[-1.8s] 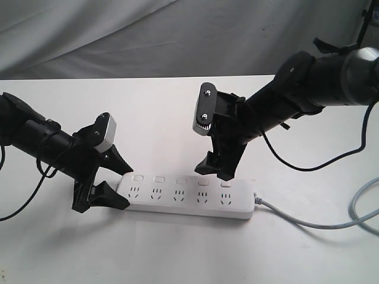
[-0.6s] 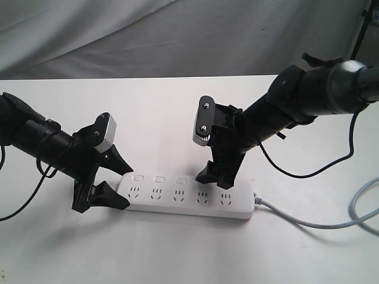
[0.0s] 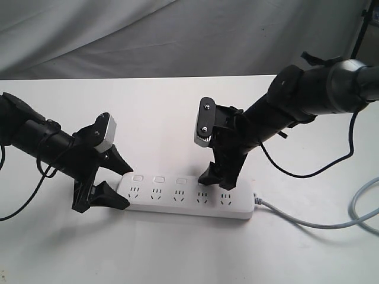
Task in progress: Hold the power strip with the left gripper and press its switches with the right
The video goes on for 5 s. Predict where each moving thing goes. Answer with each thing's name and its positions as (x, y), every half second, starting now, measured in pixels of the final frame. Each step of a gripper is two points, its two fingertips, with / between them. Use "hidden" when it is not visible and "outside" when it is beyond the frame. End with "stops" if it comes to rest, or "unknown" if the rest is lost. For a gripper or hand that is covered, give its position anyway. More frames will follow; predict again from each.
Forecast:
right gripper: (200, 183)/(198, 180) (198, 172)/(196, 169) (201, 167)/(199, 164) (213, 172)/(211, 169) (219, 180)/(217, 177) (218, 184)/(216, 181) (218, 183)/(217, 180) (219, 181)/(217, 178) (215, 153)/(213, 150) (212, 134)/(210, 131) (220, 134)/(213, 117)

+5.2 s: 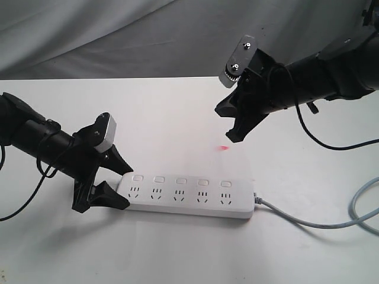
right gripper: (227, 135)/(216, 110) (226, 135)/(216, 110) (226, 135)/(216, 110) (226, 134)/(215, 110) (230, 112)/(218, 82) (262, 49)/(253, 14) outside outside outside outside outside

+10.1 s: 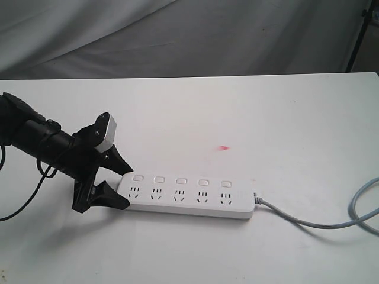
left gripper: (129, 205)/(133, 171) (129, 205)/(133, 171) (127, 210)/(131, 170) (126, 205)/(130, 162) (97, 160)/(123, 121) (59, 127)/(112, 87) (48, 117)/(105, 71) (44, 115)/(102, 67) outside outside outside

